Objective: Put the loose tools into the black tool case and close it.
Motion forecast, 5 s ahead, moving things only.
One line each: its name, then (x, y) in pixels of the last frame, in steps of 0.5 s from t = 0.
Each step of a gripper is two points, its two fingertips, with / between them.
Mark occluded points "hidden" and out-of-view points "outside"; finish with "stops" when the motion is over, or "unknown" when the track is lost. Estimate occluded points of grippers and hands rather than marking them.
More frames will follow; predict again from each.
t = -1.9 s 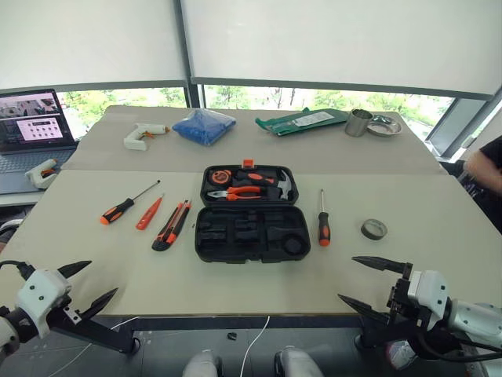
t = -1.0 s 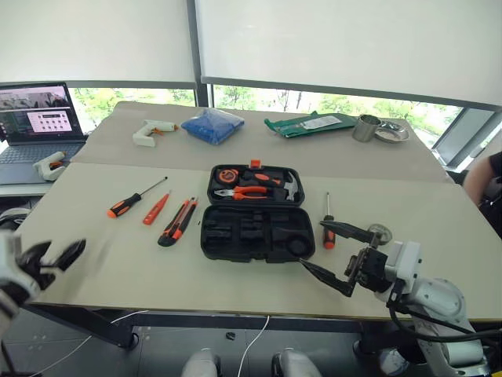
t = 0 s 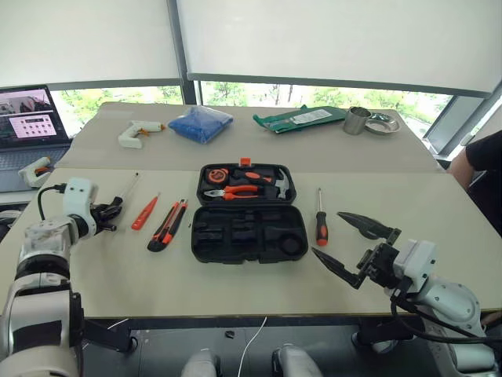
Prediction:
black and orange Phillips screwdriver: (118, 201) (164, 205) (210, 209) (239, 212) stops
black and orange flathead screwdriver: (325, 222) (325, 222) (325, 222) (325, 222) (325, 222) (325, 222) (325, 222) (326, 222) (327, 221) (322, 211) (292, 173)
left gripper: (117, 205)/(122, 208) (161, 206)/(164, 211) (205, 207)/(205, 213) (236, 208)/(234, 214) (251, 205)/(247, 210) (245, 205)/(243, 213) (207, 195)/(211, 223) (189, 193)/(197, 230) (199, 208)/(205, 245) (205, 215)/(210, 252) (201, 211)/(211, 244)
right gripper: (337, 213)/(311, 247) (342, 208)/(318, 243) (346, 203)/(324, 239) (346, 203)/(326, 239) (341, 209)/(321, 244) (347, 214)/(327, 244) (391, 245)/(361, 257) (384, 236)/(357, 242) (347, 224)/(335, 234) (321, 213)/(317, 220) (286, 164)/(282, 170)

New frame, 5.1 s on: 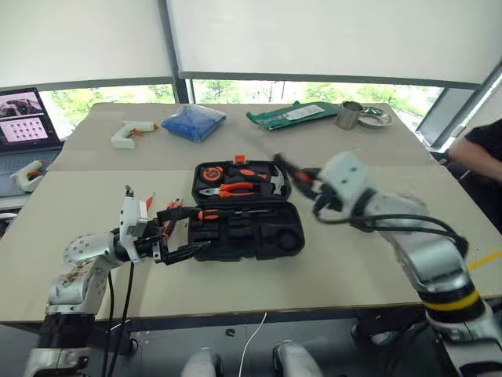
black and orange flathead screwdriver: (285, 165) (256, 211) (261, 216) (266, 218) (266, 219) (266, 219) (266, 220) (271, 220) stops
orange voltage tester pen: (151, 211) (151, 211) (151, 211) (151, 211) (151, 211) (151, 211) (151, 211) (151, 211) (151, 211) (152, 210) (167, 209)
left gripper: (201, 210)/(211, 243) (174, 226)/(188, 255) (174, 228)/(190, 257) (177, 213)/(193, 244) (180, 210)/(197, 241) (164, 214)/(183, 243) (148, 218)/(170, 245) (109, 229)/(136, 251) (75, 232)/(103, 239) (141, 204)/(149, 207) (165, 208)/(169, 212)
right gripper: (278, 155)/(275, 159) (275, 207)/(274, 214) (279, 212)/(278, 219) (280, 194)/(278, 211) (249, 212)/(249, 217) (254, 205)/(252, 215) (259, 199)/(254, 214) (278, 207)/(269, 231) (308, 212)/(293, 247) (307, 187)/(287, 223) (312, 186)/(293, 222)

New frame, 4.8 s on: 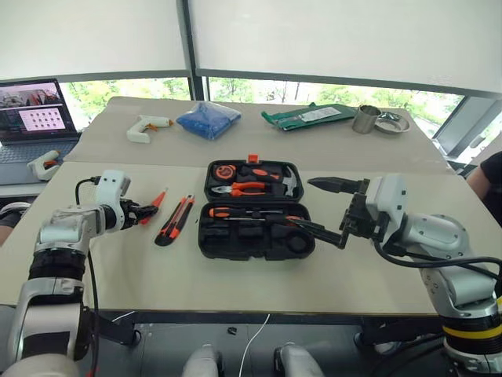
orange voltage tester pen: (153, 207) (187, 212) (222, 217) (236, 221) (237, 224) stops
left gripper: (154, 207)/(158, 210) (183, 210)/(186, 215) (212, 212)/(213, 221) (225, 217)/(225, 226) (227, 221)/(227, 229) (230, 222)/(230, 230) (233, 222)/(234, 234) (235, 220)/(237, 230) (240, 208)/(238, 212) (240, 214)/(237, 218) (239, 224)/(237, 229)
right gripper: (307, 181)/(287, 218) (320, 192)/(301, 228) (333, 203)/(316, 237) (338, 210)/(320, 244) (337, 212)/(318, 245) (335, 210)/(315, 242) (330, 209)/(310, 242) (325, 215)/(307, 248) (323, 217)/(305, 250) stops

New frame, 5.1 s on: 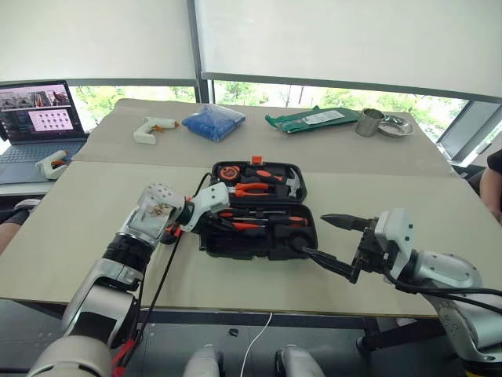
orange and black utility knife: (173, 223) (173, 223) (173, 223) (173, 223) (173, 223) (173, 223) (173, 223) (173, 223) (172, 218) (217, 202) (231, 220)
left gripper: (238, 226)/(237, 231) (249, 212)/(240, 216) (242, 221)/(238, 226) (241, 222)/(238, 227) (216, 216)/(217, 223) (127, 215)/(143, 229) (79, 248)/(105, 257) (176, 218)/(184, 220) (173, 211)/(184, 218) (218, 192)/(217, 209) (231, 213)/(232, 227)
right gripper: (320, 217)/(302, 248) (319, 217)/(301, 248) (318, 216)/(300, 247) (318, 216)/(300, 247) (319, 218)/(301, 250) (323, 220)/(306, 256) (318, 217)/(305, 257) (309, 189)/(294, 228) (311, 201)/(297, 238) (329, 209)/(315, 247) (335, 221)/(321, 258)

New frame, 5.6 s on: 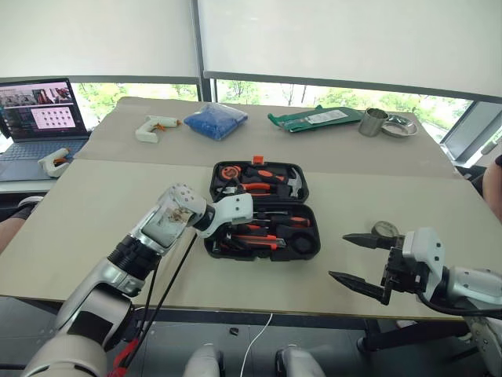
left gripper: (246, 240)/(251, 249) (261, 207)/(264, 232) (255, 231)/(248, 236) (259, 238)/(252, 244) (258, 243)/(252, 248) (252, 240)/(244, 247) (252, 237)/(241, 244) (256, 242)/(247, 247) (190, 216)/(197, 251) (213, 218)/(219, 254) (227, 222)/(234, 259)
right gripper: (342, 236)/(329, 272) (340, 234)/(325, 269) (339, 232)/(324, 266) (339, 230)/(323, 264) (339, 232)/(323, 266) (340, 237)/(324, 270) (342, 237)/(326, 269) (349, 239)/(332, 270) (417, 275)/(387, 292) (394, 219)/(372, 243) (387, 230)/(372, 250)

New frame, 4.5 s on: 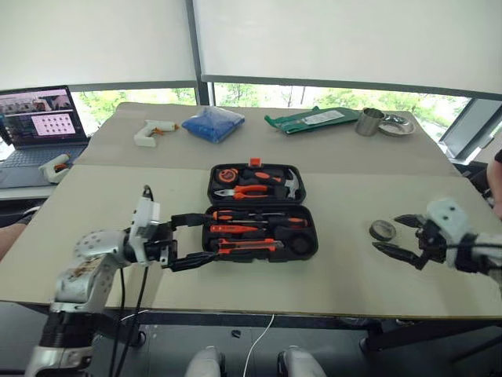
black and orange Phillips screwdriver: (242, 214) (242, 214) (242, 214) (242, 214) (242, 214) (242, 214) (242, 214) (240, 218) (242, 228) stops
black and orange flathead screwdriver: (271, 220) (271, 220) (271, 220) (271, 220) (271, 220) (271, 220) (271, 220) (271, 224) (273, 235) stops
orange voltage tester pen: (235, 228) (235, 228) (235, 228) (235, 228) (235, 228) (235, 228) (235, 228) (233, 232) (233, 243) stops
orange and black utility knife: (246, 247) (246, 247) (246, 247) (246, 247) (246, 247) (246, 247) (246, 247) (244, 251) (244, 263) stops
black electrical tape roll: (383, 230) (383, 230) (383, 228) (319, 239) (308, 240) (304, 245) (304, 246) (300, 248) (303, 260) stops
black plastic tool case: (256, 214) (256, 214) (256, 214) (256, 214) (256, 214) (256, 214) (256, 214) (256, 217) (258, 227) stops
left gripper: (213, 218)/(219, 254) (227, 222)/(234, 259) (228, 223)/(235, 262) (222, 233)/(226, 272) (219, 236)/(223, 275) (204, 222)/(213, 257) (174, 197)/(176, 200) (203, 206)/(202, 210) (202, 224)/(201, 230) (191, 206)/(196, 212) (206, 188)/(206, 192)
right gripper: (394, 219)/(372, 243) (387, 230)/(372, 250) (378, 228)/(372, 235) (316, 240)/(309, 249) (306, 241)/(299, 251) (306, 225)/(306, 254) (323, 192)/(322, 196) (306, 202)/(305, 206) (313, 227)/(314, 233) (314, 215)/(310, 222) (301, 200)/(300, 206)

